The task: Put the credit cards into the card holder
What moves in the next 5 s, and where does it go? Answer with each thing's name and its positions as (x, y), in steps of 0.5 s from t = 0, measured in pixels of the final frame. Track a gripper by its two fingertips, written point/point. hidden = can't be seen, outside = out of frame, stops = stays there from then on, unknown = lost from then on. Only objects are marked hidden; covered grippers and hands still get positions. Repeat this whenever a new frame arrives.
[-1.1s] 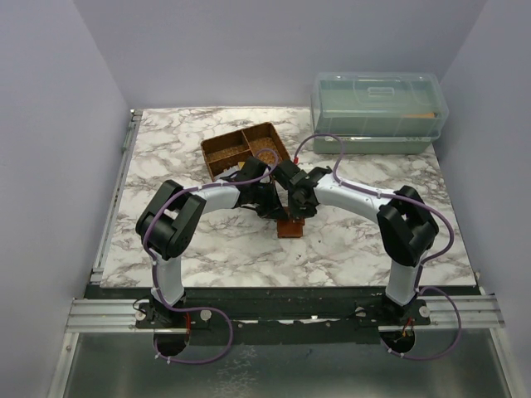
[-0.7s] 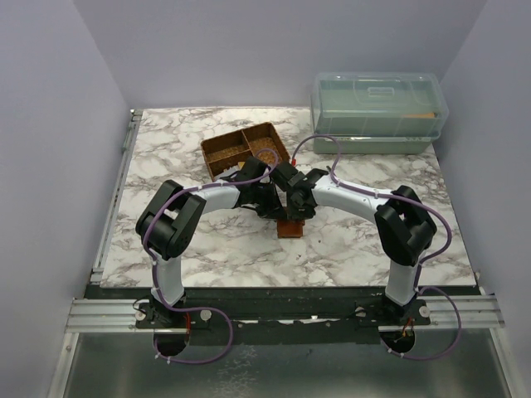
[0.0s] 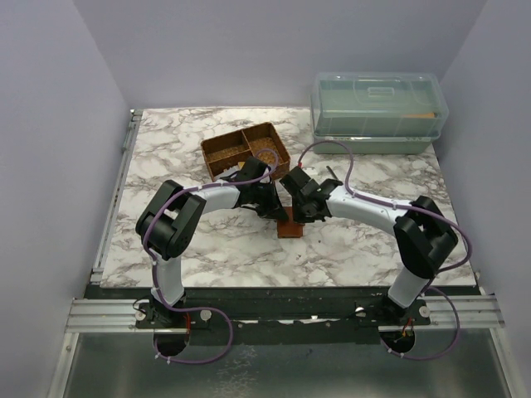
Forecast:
brown leather card holder: (290, 222) (290, 222) (290, 222) (290, 222) (290, 222) (290, 222) (290, 222) (294, 221) (298, 219) (301, 218) (304, 217)
robot's right gripper: (299, 220)/(299, 220) (295, 217)/(295, 217) (295, 219)/(295, 219) (294, 220)/(294, 220) (294, 219)/(294, 219) (291, 219)/(291, 219) (292, 222)/(292, 222) (296, 221)/(296, 221) (296, 218)/(296, 218) (298, 207)/(301, 211) (308, 195)/(321, 200)

